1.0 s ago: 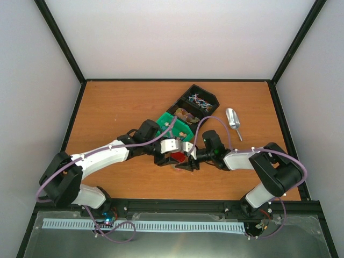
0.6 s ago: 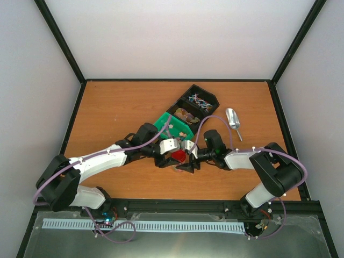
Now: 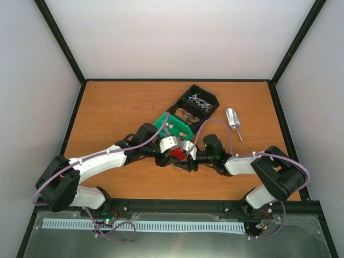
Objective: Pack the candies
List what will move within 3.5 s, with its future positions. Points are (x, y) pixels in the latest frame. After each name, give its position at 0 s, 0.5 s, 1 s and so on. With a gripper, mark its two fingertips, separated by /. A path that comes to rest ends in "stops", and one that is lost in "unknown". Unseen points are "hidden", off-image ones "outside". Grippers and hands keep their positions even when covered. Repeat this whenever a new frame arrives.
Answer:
robot's left gripper: (176, 149)/(180, 161) (174, 157)/(173, 164) (169, 148)/(170, 168) (165, 145)/(168, 165) (159, 141)/(165, 161) (152, 106)/(164, 121) (119, 85)/(134, 87) (105, 114)/(121, 112)
robot's right gripper: (174, 164)/(177, 152) (176, 170)/(176, 157) (175, 169)/(177, 152) (177, 168)/(179, 148) (179, 162)/(183, 140) (178, 120)/(190, 98) (210, 86)/(231, 74) (244, 107)/(264, 107)

